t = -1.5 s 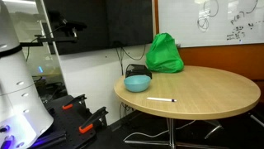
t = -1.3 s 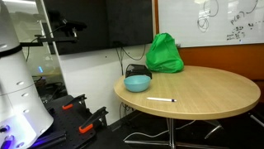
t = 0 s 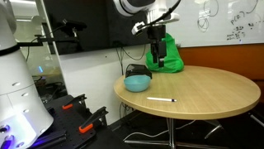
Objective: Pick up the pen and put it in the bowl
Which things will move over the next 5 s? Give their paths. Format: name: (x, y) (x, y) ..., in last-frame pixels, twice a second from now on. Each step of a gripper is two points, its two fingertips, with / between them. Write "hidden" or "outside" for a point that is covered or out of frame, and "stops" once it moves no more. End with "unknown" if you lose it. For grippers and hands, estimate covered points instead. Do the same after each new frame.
white pen: (162, 99) (162, 99) (162, 99) (162, 99) (162, 99) (162, 97) (163, 95) (164, 94) stops
gripper: (162, 67)/(156, 63) (164, 70)/(159, 66) (163, 86)/(163, 80) (167, 99)/(167, 92) (171, 102)/(172, 97) (172, 101)/(172, 99) (178, 93)/(178, 92) (179, 85)/(179, 84) (169, 90)/(168, 85) (166, 94)/(165, 92) (165, 96)/(164, 94)

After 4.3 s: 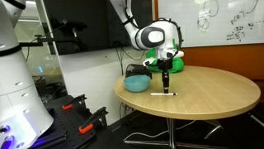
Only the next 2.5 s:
white pen: (164, 94) (164, 94) (166, 92) (165, 79) (150, 78) (135, 77)
gripper: (167, 93)/(166, 89) (164, 96)/(164, 94) (167, 93)/(167, 93) (166, 80)/(166, 79) (149, 73)/(149, 72) (135, 76)/(135, 75)

